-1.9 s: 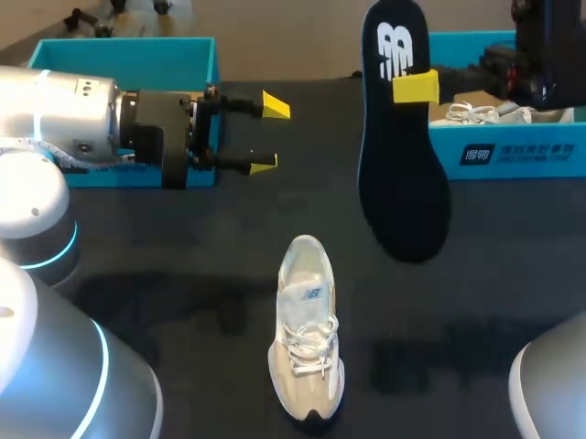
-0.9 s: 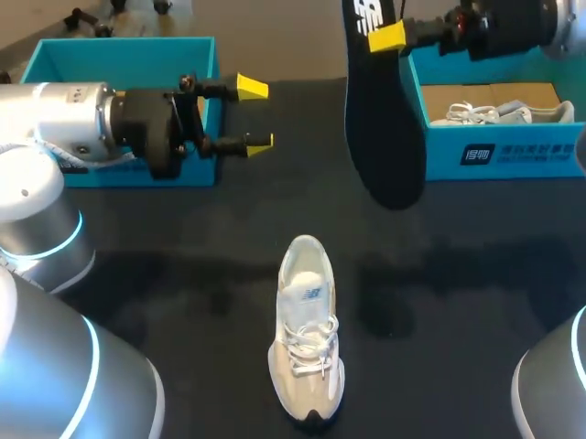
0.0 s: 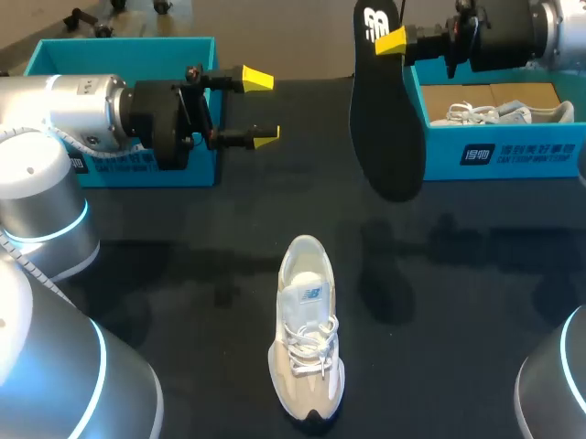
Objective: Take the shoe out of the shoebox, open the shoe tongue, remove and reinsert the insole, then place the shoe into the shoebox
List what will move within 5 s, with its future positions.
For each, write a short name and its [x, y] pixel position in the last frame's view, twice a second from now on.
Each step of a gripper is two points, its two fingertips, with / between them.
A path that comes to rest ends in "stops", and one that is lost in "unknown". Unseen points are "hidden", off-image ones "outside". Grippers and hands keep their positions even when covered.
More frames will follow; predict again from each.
black and blue insole: [385, 95] [383, 92] [362, 91] [346, 91] [342, 92] [342, 92] [342, 92] [342, 92] [342, 91] [343, 88] [335, 90]
robot's left gripper: [272, 86]/[278, 131] [272, 86]/[278, 131] [273, 86]/[278, 130] [272, 86]/[278, 130] [280, 81]/[285, 124] [314, 76]/[315, 114] [339, 84]/[338, 108] [338, 85]/[338, 103] [340, 85]/[340, 95] [342, 88]/[342, 91] [339, 87]/[338, 90]
robot's right gripper: [375, 51]/[375, 52] [372, 46]/[372, 48] [349, 46]/[349, 47] [335, 43]/[336, 45] [334, 44]/[334, 46] [334, 44]/[334, 46] [334, 44]/[334, 46] [334, 44]/[334, 46] [334, 44]/[334, 46] [334, 44]/[335, 45] [331, 32]/[335, 61]

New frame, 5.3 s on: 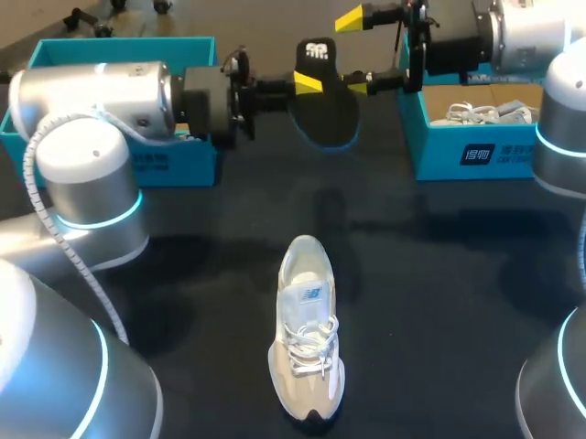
black and blue insole: [321, 94] [295, 97] [284, 100] [276, 94] [269, 84] [266, 82] [267, 93] [273, 113] [273, 127] [276, 134] [280, 140]
robot's left gripper: [320, 89]/[320, 93] [292, 90]/[292, 94] [280, 96]/[280, 100] [274, 90]/[274, 94] [266, 84]/[266, 88] [265, 82]/[264, 84] [265, 85]/[263, 85] [273, 101]/[272, 99] [271, 109]/[271, 107] [277, 115]/[276, 112] [280, 120]/[279, 117]
robot's right gripper: [336, 31]/[341, 79] [350, 40]/[354, 88] [353, 43]/[358, 92] stops

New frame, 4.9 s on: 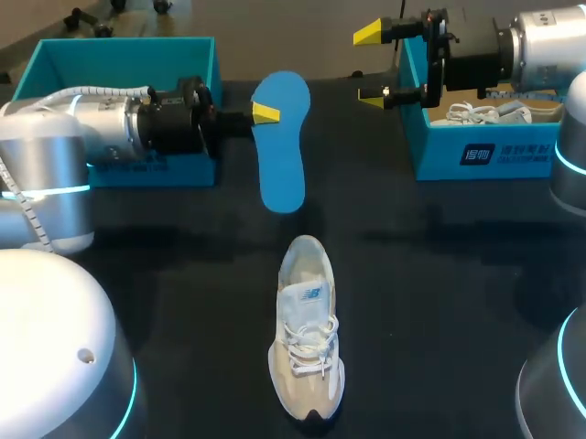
robot's right gripper: [353, 43]/[358, 92] [351, 46]/[360, 92] [322, 23]/[351, 68] [296, 15]/[344, 51] [263, 34]/[325, 57] [231, 54]/[297, 66] [220, 63]/[288, 63] [220, 61]/[289, 58] [252, 49]/[321, 60] [270, 47]/[332, 70] [282, 38]/[333, 74]

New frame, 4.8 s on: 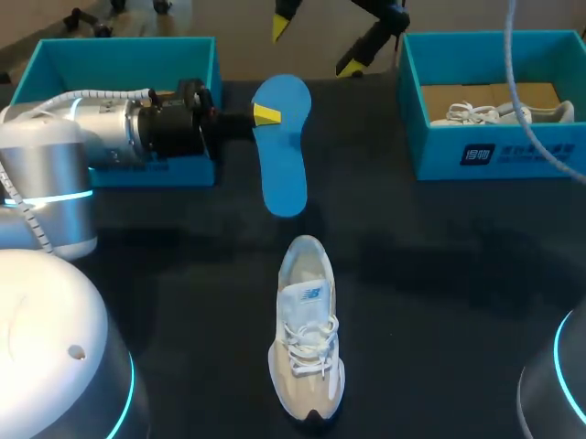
black and blue insole: [281, 144] [281, 144] [281, 144] [281, 144] [280, 137] [264, 115] [248, 102] [244, 92] [247, 89] [247, 97] [251, 107]
robot's left gripper: [280, 121]/[279, 118] [280, 121]/[279, 118] [280, 121]/[279, 118] [280, 121]/[279, 118] [280, 121]/[279, 118] [263, 93]/[262, 91] [245, 97]/[245, 97] [242, 96]/[242, 98] [245, 99]/[245, 102] [247, 99]/[247, 103] [260, 110]/[259, 114]
robot's right gripper: [276, 40]/[333, 72] [286, 52]/[330, 91] [306, 59]/[337, 103] [320, 71]/[336, 116] [331, 77]/[338, 123] stops

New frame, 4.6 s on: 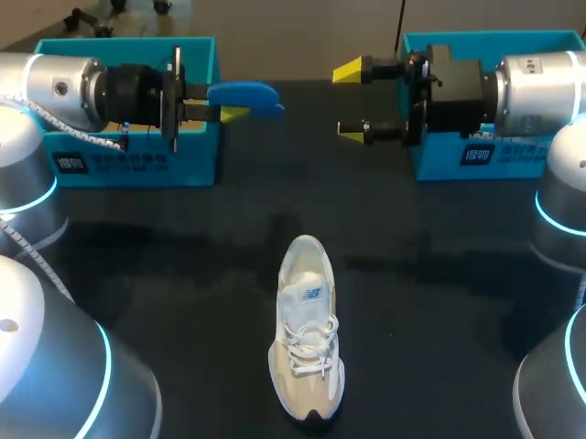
black and blue insole: [246, 99] [252, 109] [257, 119] [269, 118] [277, 118] stops
robot's left gripper: [248, 103]/[248, 107] [260, 111]/[260, 114] [256, 115]/[256, 119] [268, 115]/[268, 118] [279, 116]/[278, 118] stops
robot's right gripper: [333, 80]/[338, 126] [333, 80]/[338, 126] [333, 80]/[338, 126] [333, 80]/[338, 126] [327, 92]/[336, 134] [306, 101]/[326, 140] [290, 111]/[318, 143] [279, 119]/[313, 149] [281, 125]/[317, 154] [281, 132]/[316, 162] [266, 138]/[299, 167]

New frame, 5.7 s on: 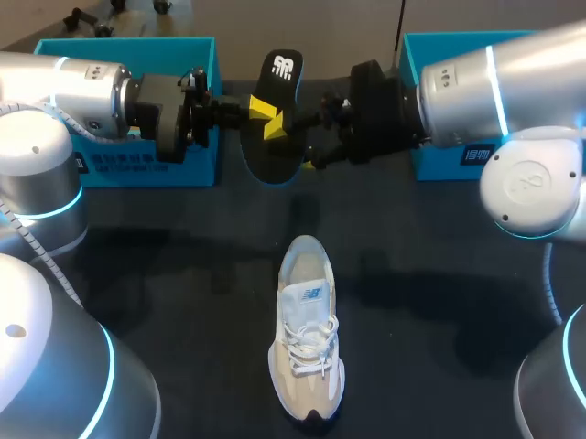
robot's right gripper: [266, 135]/[287, 158] [266, 135]/[287, 158] [266, 135]/[287, 158] [276, 131]/[286, 145] [278, 135]/[287, 148] [279, 135]/[288, 148] [280, 135]/[288, 148] [276, 135]/[283, 147] [269, 133]/[274, 145] [272, 135]/[277, 146] [276, 137]/[279, 145]

